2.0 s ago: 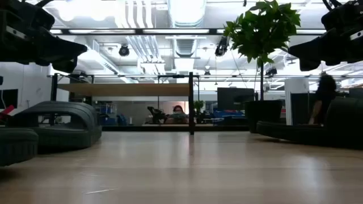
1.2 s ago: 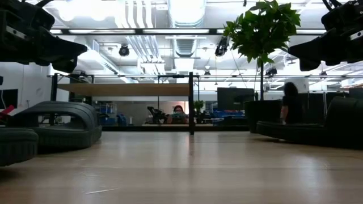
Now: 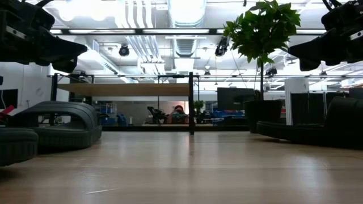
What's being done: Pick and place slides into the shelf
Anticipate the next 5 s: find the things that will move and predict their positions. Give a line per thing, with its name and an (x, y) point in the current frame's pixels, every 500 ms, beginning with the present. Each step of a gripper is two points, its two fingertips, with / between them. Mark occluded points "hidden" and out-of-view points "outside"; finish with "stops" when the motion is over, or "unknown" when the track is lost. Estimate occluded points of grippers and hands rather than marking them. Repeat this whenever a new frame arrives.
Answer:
robot's left gripper: (84, 53)/(84, 53) (84, 53)/(84, 53) (84, 53)/(84, 53) (84, 53)/(84, 53) (86, 40)/(86, 40) (96, 19)/(93, 16) (105, 17)/(101, 10) (114, 24)/(111, 16) (119, 25)/(117, 18) (119, 24)/(117, 17) (121, 29)/(119, 22)
robot's right gripper: (288, 51)/(288, 51) (288, 51)/(288, 51) (288, 51)/(288, 51) (287, 44)/(287, 44) (284, 30)/(284, 30) (274, 7)/(269, 14) outside/(267, 3) outside/(314, 1) outside/(346, 20) outside outside

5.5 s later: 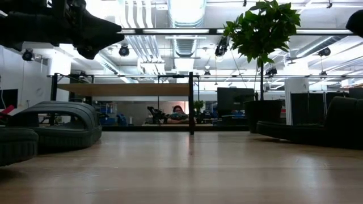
black slide sandal: (324, 127) (322, 127) (320, 127) (318, 124) (316, 108) (312, 93) (302, 78) (279, 45) (243, 27) (205, 13) (173, 4)
robot's left gripper: (123, 34)/(121, 27) (125, 39)/(123, 33) (125, 40)/(123, 33) (125, 39)/(123, 32) (125, 39)/(123, 32) (125, 39)/(123, 32) (125, 39)/(123, 32) (124, 39)/(123, 32) (111, 29)/(108, 20) (98, 24)/(94, 14) (92, 28)/(86, 17)
robot's right gripper: outside outside outside outside (355, 85)/(355, 85) (332, 43)/(332, 43) (318, 32)/(318, 32) outside outside outside outside

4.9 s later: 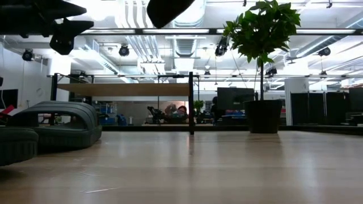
black slide sandal: (175, 2) (165, 10) (161, 25) (167, 51) (171, 67) (172, 72) (171, 75) stops
robot's left gripper: (93, 26)/(88, 16) (87, 27)/(81, 16) (85, 30)/(79, 20) (85, 30)/(79, 20) (85, 31)/(79, 21) (85, 33)/(79, 23) stops
robot's right gripper: outside (168, 2)/(168, 2) (165, 6)/(165, 6) (171, 38)/(171, 38) (172, 54)/(172, 54) (172, 59)/(172, 59) (166, 63)/(168, 61) (163, 63)/(166, 57) (148, 53)/(150, 48) (165, 67)/(164, 61) (171, 73)/(170, 68)

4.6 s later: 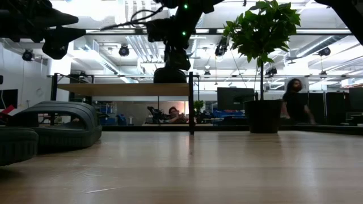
black slide sandal: (170, 76) (170, 76) (173, 72) (174, 67) (172, 64) (170, 67) (172, 71) stops
robot's right gripper: (167, 70)/(167, 63) (171, 72)/(171, 68) (176, 63)/(176, 63) (176, 54)/(176, 54) (175, 50)/(175, 50) (173, 56)/(173, 56) (174, 61)/(174, 61) (170, 66)/(171, 61) (172, 65)/(173, 57) (173, 67)/(174, 57) (171, 63)/(173, 54)

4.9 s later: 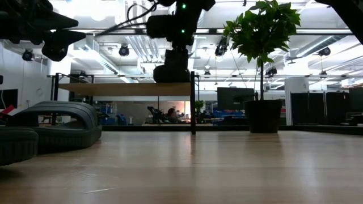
robot's right gripper: (171, 64)/(174, 54) (166, 47)/(171, 39) outside outside outside outside outside outside outside outside outside

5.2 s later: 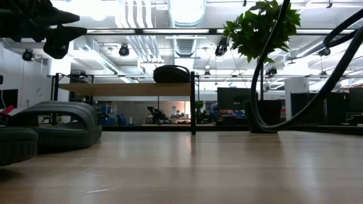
robot's left gripper: (85, 33)/(79, 23) (85, 33)/(79, 23) (85, 32)/(79, 22) (84, 28)/(77, 18) outside outside outside outside outside outside outside

